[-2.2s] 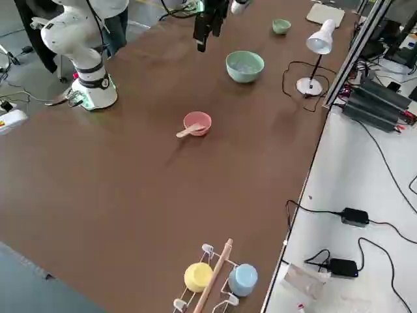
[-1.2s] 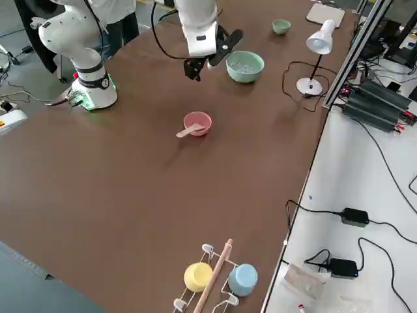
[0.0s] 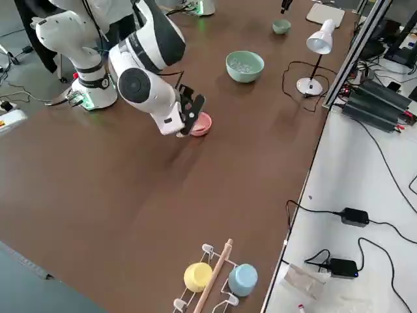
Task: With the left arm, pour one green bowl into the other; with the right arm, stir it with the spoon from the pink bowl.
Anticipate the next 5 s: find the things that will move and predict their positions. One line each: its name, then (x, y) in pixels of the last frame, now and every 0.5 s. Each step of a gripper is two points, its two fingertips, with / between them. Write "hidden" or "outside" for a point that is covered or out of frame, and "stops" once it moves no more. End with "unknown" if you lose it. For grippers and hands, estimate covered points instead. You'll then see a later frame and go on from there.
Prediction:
small green bowl: (281, 27) (282, 26) (283, 25) (283, 25) (290, 14) (296, 2) (289, 7) (280, 16) (275, 23) (272, 31) (269, 33)
robot's left gripper: (283, 12)/(287, 9) (283, 18)/(287, 15) (283, 24)/(286, 22) (287, 21)/(288, 21) outside outside outside (280, 7)/(279, 6) (270, 18)/(269, 17) (268, 26)/(268, 26) (264, 25)/(264, 25)
robot's right gripper: (180, 123)/(191, 101) (180, 137)/(191, 117) (176, 148)/(184, 129) (181, 145)/(188, 127) (184, 140)/(189, 124) (182, 139)/(185, 126) (180, 140)/(183, 130) (179, 138)/(181, 129) (182, 137)/(183, 129) (183, 136)/(184, 129) (184, 133)/(184, 131)

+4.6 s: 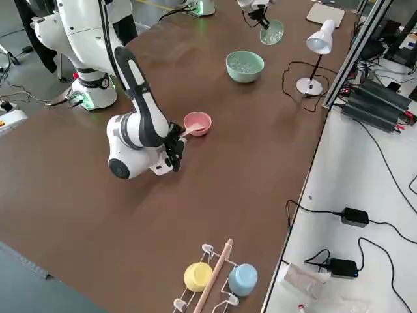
small green bowl: (272, 32) (269, 33) (266, 33) (262, 34) (256, 37) (256, 36) (258, 33) (263, 30) (269, 27) (275, 22) (281, 17)
pale pink spoon: (190, 130) (192, 129) (193, 127) (195, 121) (200, 99) hidden hidden hidden (225, 59) (229, 54) (233, 49)
robot's left gripper: (267, 27)/(267, 26) (263, 27)/(262, 26) (262, 29)/(262, 29) (258, 29)/(258, 29) (251, 31)/(250, 31) (252, 35)/(251, 34) (254, 29)/(254, 28) (257, 27)/(256, 27) (264, 23)/(263, 22) (273, 10)/(272, 10) (284, 1)/(283, 1)
robot's right gripper: (183, 135)/(184, 130) (184, 133)/(184, 131) (185, 132)/(185, 131) (188, 127)/(188, 125) (195, 100)/(196, 99) (203, 76)/(204, 75) (202, 75)/(203, 73) (213, 62)/(214, 60) (226, 46)/(227, 45) (235, 28)/(236, 27) (235, 19)/(236, 18)

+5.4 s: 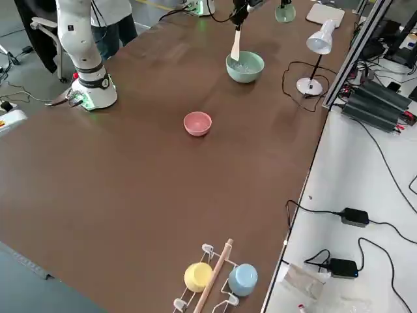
small green bowl: (285, 13) (284, 19) (282, 25) (281, 27) stops
pale pink spoon: (236, 44) (237, 49) (238, 53) (242, 55) (247, 56) (249, 56) (247, 55) (246, 54) (250, 56) (252, 54) (252, 48)
robot's left gripper: (282, 6)/(282, 6) (282, 8)/(282, 8) (281, 21)/(281, 20) (280, 23)/(280, 21) (282, 22)/(282, 15) outside outside outside outside stops
robot's right gripper: (238, 30)/(239, 30) (241, 37)/(241, 37) (239, 41)/(240, 41) (243, 38)/(244, 37) (248, 41)/(249, 40) (250, 46)/(251, 45) (246, 46)/(247, 46) (245, 41)/(246, 40) (251, 43)/(252, 43) (248, 48)/(249, 48) (247, 43)/(248, 43)

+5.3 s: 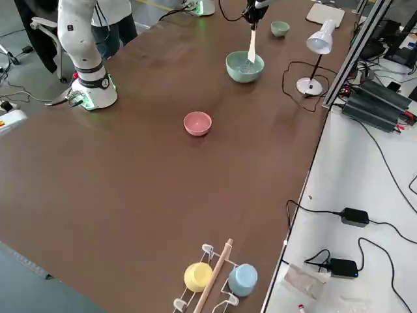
pale pink spoon: (252, 45) (243, 56) (235, 67) (222, 82) (203, 103) (196, 110) (193, 113) (190, 117) (191, 119) (191, 121) (191, 123)
robot's right gripper: (253, 30)/(254, 29) (256, 22)/(256, 21) (242, 45)/(243, 44) (220, 74)/(221, 73) (209, 86)/(209, 85) (193, 105)/(194, 104) (183, 116)/(183, 115) (182, 118)/(183, 117) (184, 120)/(184, 119) stops

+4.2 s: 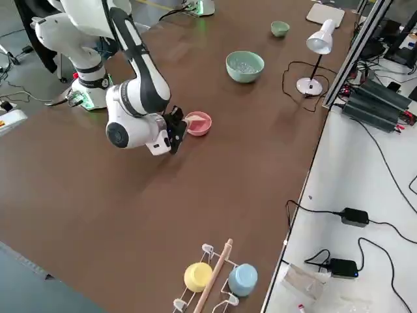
pale pink spoon: (192, 119) (191, 122) (191, 124) (191, 126) (191, 129) stops
robot's right gripper: (184, 121)/(184, 120) (185, 122)/(185, 121) (185, 124)/(187, 121) (185, 128)/(188, 120) (184, 135)/(190, 120) (184, 139)/(191, 120) (185, 141)/(193, 121) (180, 146)/(190, 126) (191, 126)/(202, 105) (204, 91)/(215, 72) (210, 70)/(222, 53)

